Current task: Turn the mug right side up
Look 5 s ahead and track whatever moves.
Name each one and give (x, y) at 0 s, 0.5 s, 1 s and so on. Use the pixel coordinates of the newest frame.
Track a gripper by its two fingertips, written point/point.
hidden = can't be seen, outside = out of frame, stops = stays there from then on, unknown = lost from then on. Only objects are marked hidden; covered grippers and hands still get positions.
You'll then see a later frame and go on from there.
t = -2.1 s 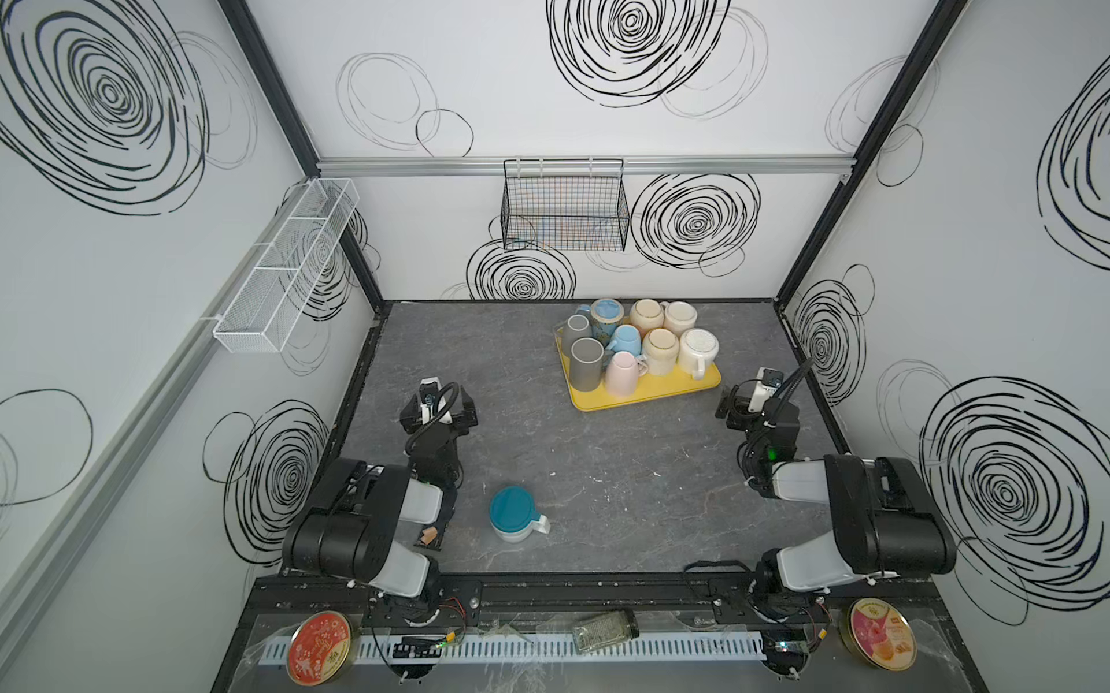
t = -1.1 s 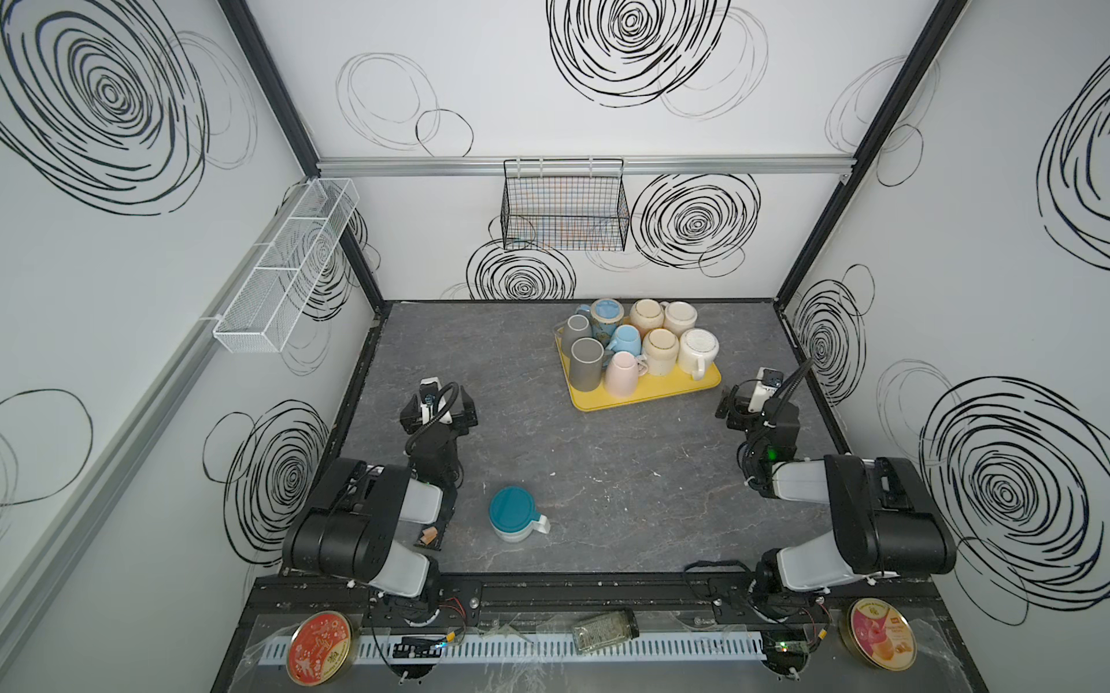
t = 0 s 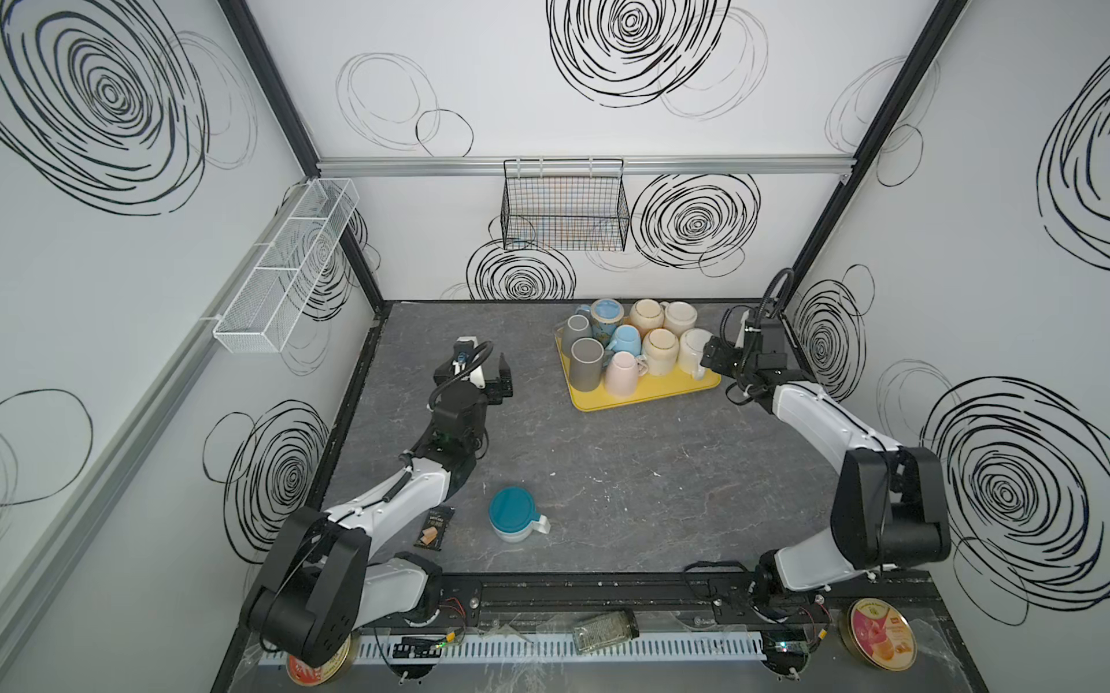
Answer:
white mug: (696, 352) (696, 352) (694, 348) (685, 340) (664, 322) (609, 312) (589, 312) (574, 323) (551, 324) (506, 322) (497, 320)
robot's left gripper: (456, 358)/(501, 356) (551, 361)/(590, 373) (558, 365)/(595, 378) (573, 374)/(610, 392) (578, 372)/(615, 384) (574, 346)/(597, 345) (582, 349)/(598, 345) (586, 351)/(587, 351) (562, 352)/(564, 351) (495, 343)/(501, 342) (486, 338)/(492, 338)
robot's right gripper: (707, 348)/(742, 360) (694, 369)/(713, 375) (694, 371)/(699, 371) (693, 379)/(699, 379) (663, 352)/(669, 351) (612, 341)/(615, 340) (595, 344)/(598, 342) (585, 354)/(587, 352) (595, 348)/(603, 340) (650, 337)/(665, 341) (632, 340)/(646, 342)

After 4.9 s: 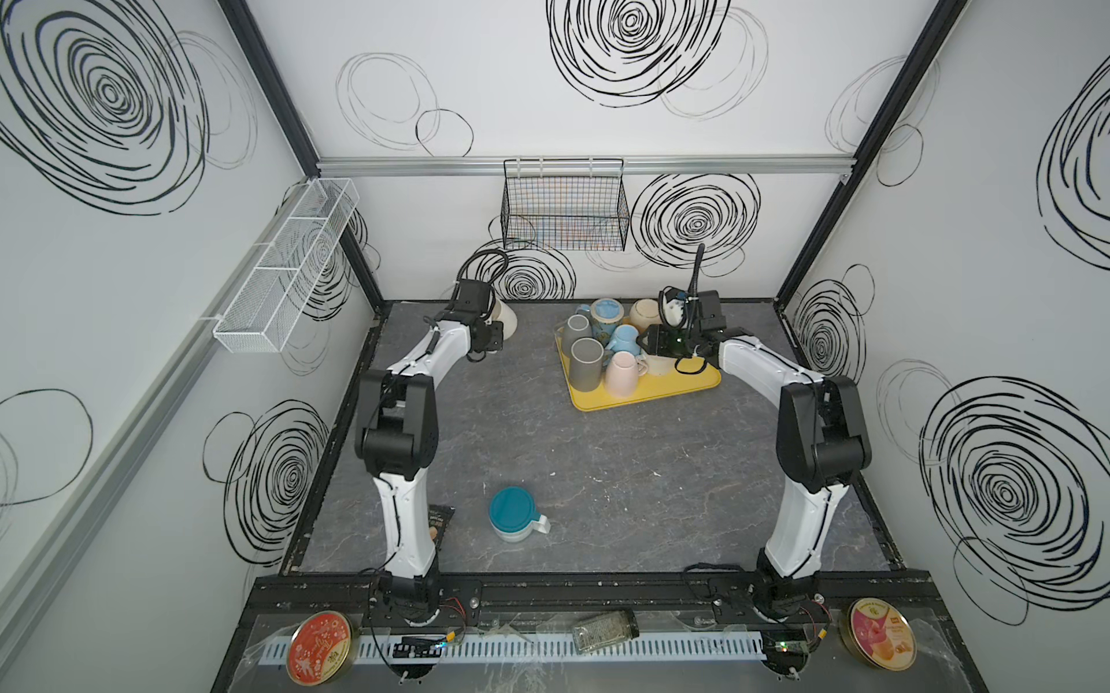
white mug: (499, 321) (488, 318) (480, 318) (474, 319) stops
pink mug: (624, 372) (623, 374) (621, 377) (614, 380) (610, 382) (608, 383) (607, 383) (605, 381) (606, 381) (610, 381) (610, 349)
robot's left gripper: (484, 338)/(490, 338) (481, 331)/(487, 332) (462, 331)/(471, 333) (442, 327)/(464, 334) (432, 338)/(456, 343) (456, 348)/(483, 351) (528, 387)/(555, 393) (539, 385)/(566, 390) (541, 385)/(568, 390) (539, 387)/(567, 392) (549, 371)/(576, 378)
robot's right gripper: (636, 341)/(651, 343) (628, 348)/(640, 349) (630, 359)/(640, 360) (626, 378)/(637, 378) (629, 377)/(641, 377) (621, 385)/(639, 380) (613, 387)/(632, 380) (612, 390)/(625, 385) (616, 396)/(624, 393) (621, 399)/(625, 397) (619, 375)/(623, 373)

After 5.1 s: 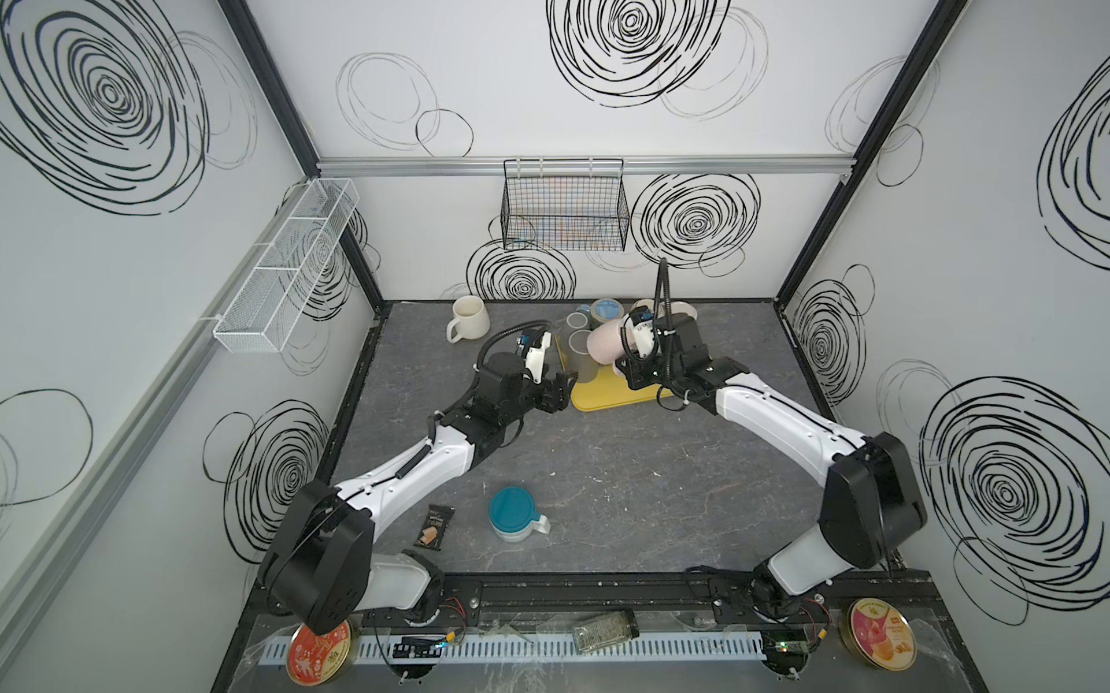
pink mug: (610, 341) (604, 309) (592, 308) (593, 303) (582, 304) (563, 304) (511, 314) (494, 341) (487, 338) (479, 336) (473, 334)
robot's left gripper: (549, 368)/(577, 375) (567, 345)/(591, 355) (576, 335)/(595, 343) (575, 332)/(587, 335) (585, 329)/(587, 330) (562, 326)/(564, 327) (510, 334)/(515, 334) (485, 361)/(490, 363) (472, 351)/(477, 353) (462, 346)/(471, 350) (449, 340)/(464, 346)
robot's right gripper: (617, 364)/(621, 363) (605, 331)/(608, 329) (592, 334)/(594, 332) (592, 331)/(593, 329) (582, 329)/(582, 328) (585, 327)/(592, 321) (606, 328)/(623, 329) (609, 342)/(622, 343) (607, 345)/(617, 345) (602, 354)/(612, 353) (593, 365)/(601, 363)

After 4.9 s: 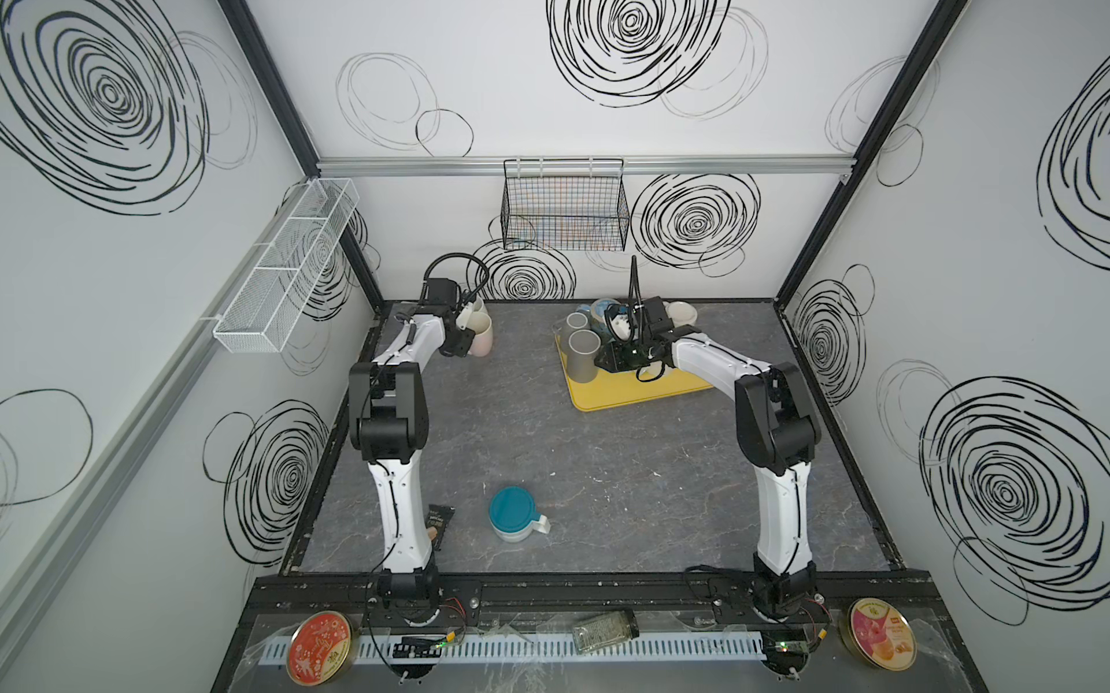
large gray mug: (585, 355) (585, 355) (585, 355) (585, 356) (588, 365) (591, 369) (590, 369) (588, 367) (589, 367) (594, 356) (599, 325)
robot's left gripper: (451, 340)/(466, 346) (445, 335)/(465, 341) (456, 342)/(477, 348) (488, 345)/(509, 352) (526, 352)/(545, 359) (539, 358)/(559, 364) (524, 375)/(544, 380) (526, 381)/(546, 385) (531, 380)/(551, 385) (532, 377)/(552, 381) (525, 355)/(553, 361)
robot's right gripper: (595, 363)/(604, 362) (600, 345)/(610, 344) (605, 334)/(613, 333) (600, 345)/(607, 345) (604, 363)/(607, 363) (606, 374)/(616, 374) (593, 373)/(610, 370) (590, 379)/(606, 376) (599, 384)/(604, 383) (604, 385)/(609, 384) (616, 344)/(620, 343)

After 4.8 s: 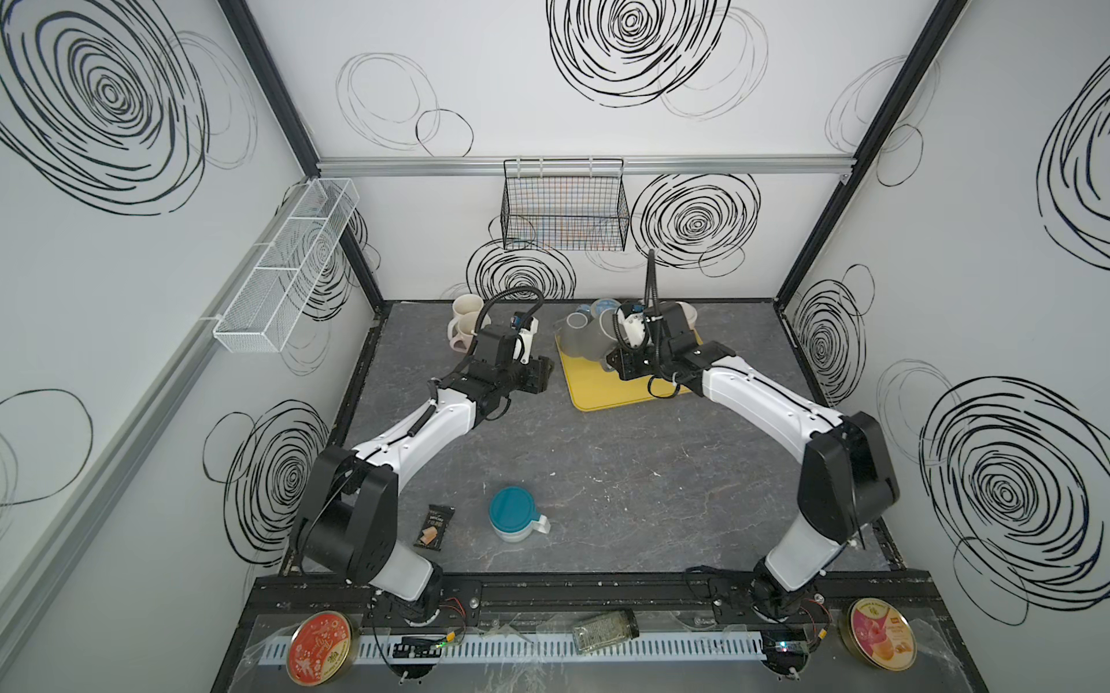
large gray mug: (598, 341) (600, 299) (588, 291) (580, 290) (577, 293) (549, 312) (521, 330) (504, 352) (492, 360) (481, 357) (477, 357)
robot's left gripper: (531, 362)/(554, 366) (530, 333)/(562, 340) (555, 314)/(573, 319) (572, 316)/(579, 318) (573, 315)/(575, 316) (533, 318)/(536, 318) (503, 333)/(508, 334) (490, 370)/(494, 373) (475, 367)/(479, 370) (463, 365)/(467, 368) (445, 359)/(461, 369)
robot's right gripper: (608, 360)/(613, 359) (607, 323)/(610, 322) (595, 321)/(596, 320) (588, 322)/(588, 320) (587, 320)/(589, 314) (591, 321)/(599, 317) (604, 326)/(621, 327) (617, 351)/(636, 355) (632, 369)/(654, 375) stops

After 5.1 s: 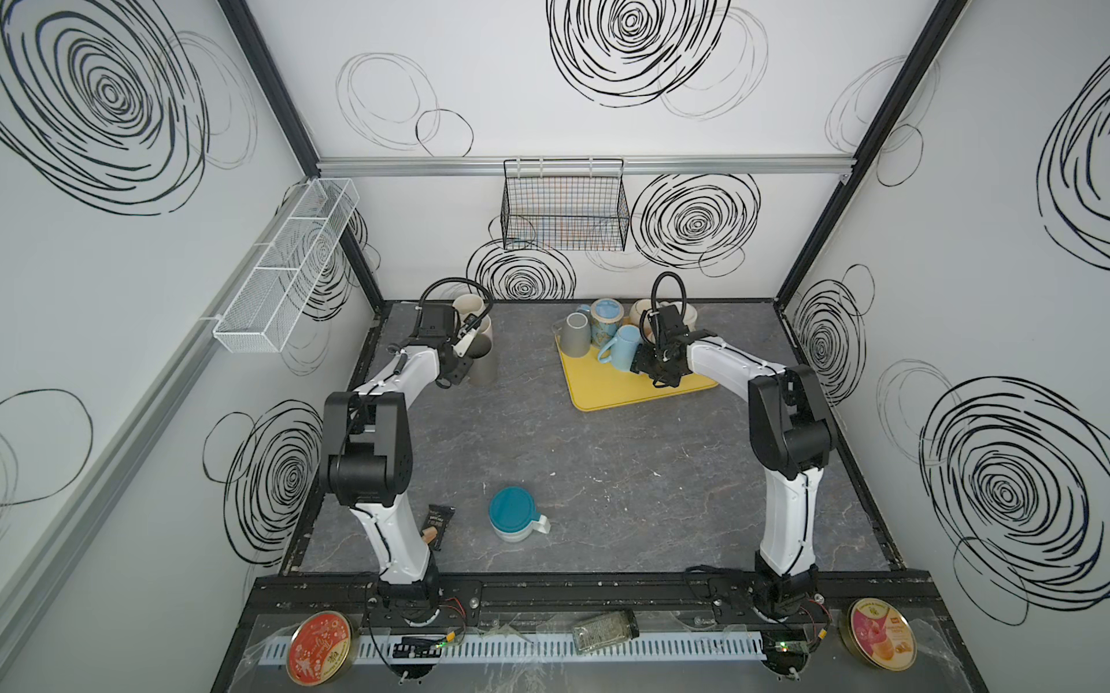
cream speckled mug: (668, 350) (675, 350) (677, 351) (678, 348) (680, 343) (683, 337) (653, 320) (615, 299) (594, 295) (584, 298) (581, 295)
robot's left gripper: (444, 358)/(460, 369) (434, 357)/(451, 367) (436, 348)/(456, 357) (493, 351)/(513, 364) (540, 362)/(558, 378) (556, 354)/(578, 370) (548, 330)/(579, 346) (550, 317)/(571, 327) (574, 327)/(590, 335) (583, 323)/(595, 329) (589, 323)/(591, 325)
robot's right gripper: (636, 366)/(661, 376) (656, 369)/(682, 378) (656, 356)/(682, 365) (665, 364)/(679, 368) (672, 374)/(679, 375) (671, 380)/(678, 381) (647, 340)/(653, 339) (615, 319)/(618, 317) (593, 332)/(595, 329) (586, 336)/(587, 333) (583, 330)/(584, 327)

